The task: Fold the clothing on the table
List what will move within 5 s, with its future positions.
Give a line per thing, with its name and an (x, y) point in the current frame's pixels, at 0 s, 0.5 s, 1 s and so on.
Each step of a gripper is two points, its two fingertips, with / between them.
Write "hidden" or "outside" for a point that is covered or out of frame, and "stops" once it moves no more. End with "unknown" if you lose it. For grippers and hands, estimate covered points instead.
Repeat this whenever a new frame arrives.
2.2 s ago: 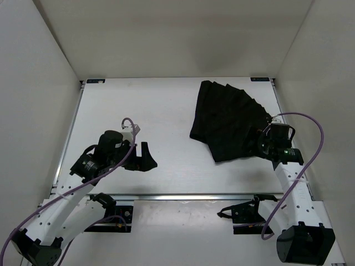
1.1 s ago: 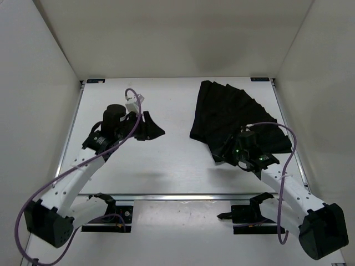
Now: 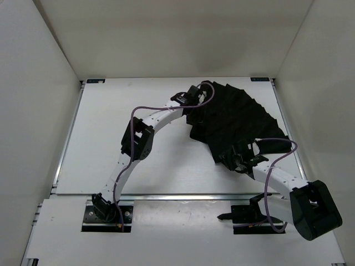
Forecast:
black pleated skirt: (235, 123) (209, 127) (185, 132) (180, 140) (180, 140) (180, 132) (182, 119) (187, 110) (182, 85) (187, 125) (190, 136)
robot's left gripper: (196, 126)/(204, 127) (189, 134)/(189, 134) (153, 157)/(153, 157) (143, 164)/(149, 163) (140, 174)/(152, 171) (149, 169)/(149, 169) (151, 110)/(151, 110) (147, 87)/(148, 87) (146, 78)/(147, 77) (141, 172)/(150, 166) (140, 163)/(151, 158)
robot's right gripper: (220, 157)/(222, 161) (228, 153)/(228, 153) (214, 157)/(214, 157) (212, 164)/(218, 166) (209, 171)/(215, 173) (209, 172)/(209, 172) (217, 120)/(217, 120) (221, 88)/(221, 88) (221, 86)/(221, 86) (216, 158)/(223, 161) (214, 173)/(221, 176)

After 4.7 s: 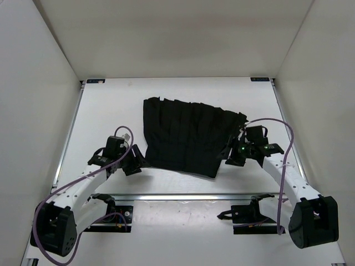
black pleated skirt: (190, 136) (190, 136) (191, 134) (190, 132) (187, 136) (187, 136) (187, 136) (186, 138) (187, 143) (188, 149) (187, 149)
robot's left gripper: (141, 170)/(151, 164) (139, 161)/(150, 157) (149, 156)/(149, 156) (148, 158)/(148, 158) (146, 161)/(146, 161) (146, 162)/(146, 162) (147, 162)/(147, 162) (145, 163)/(145, 163) (144, 167)/(144, 167) (145, 175)/(145, 175) (144, 166)/(144, 166)
robot's right gripper: (217, 159)/(224, 162) (214, 173)/(221, 176) (216, 171)/(216, 171) (219, 160)/(222, 161) (216, 174)/(219, 176) (212, 170)/(215, 174) (210, 169)/(210, 170) (221, 162)/(221, 162) (224, 175)/(224, 175) (228, 184)/(228, 184) (231, 177)/(231, 177)

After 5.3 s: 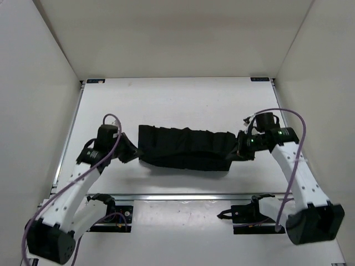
black pleated skirt: (186, 147) (187, 138) (188, 135) (188, 133) (194, 129) (180, 129) (173, 129) stops
robot's left gripper: (144, 151)/(144, 151) (146, 134)/(147, 133) (143, 122)/(148, 113) (143, 150)/(150, 144) (157, 145)/(157, 145) (161, 145)/(161, 145) (160, 146)/(160, 146) (158, 148)/(159, 148) (156, 150)/(159, 147) (148, 157)/(154, 151) (142, 160)/(154, 150)
robot's right gripper: (226, 159)/(226, 159) (222, 133)/(222, 133) (228, 122)/(237, 129) (221, 146)/(227, 154) (236, 140)/(236, 140) (192, 115)/(192, 115) (161, 134)/(161, 134) (160, 143)/(160, 143) (160, 148)/(161, 147) (159, 139)/(165, 137) (181, 144)/(192, 143)

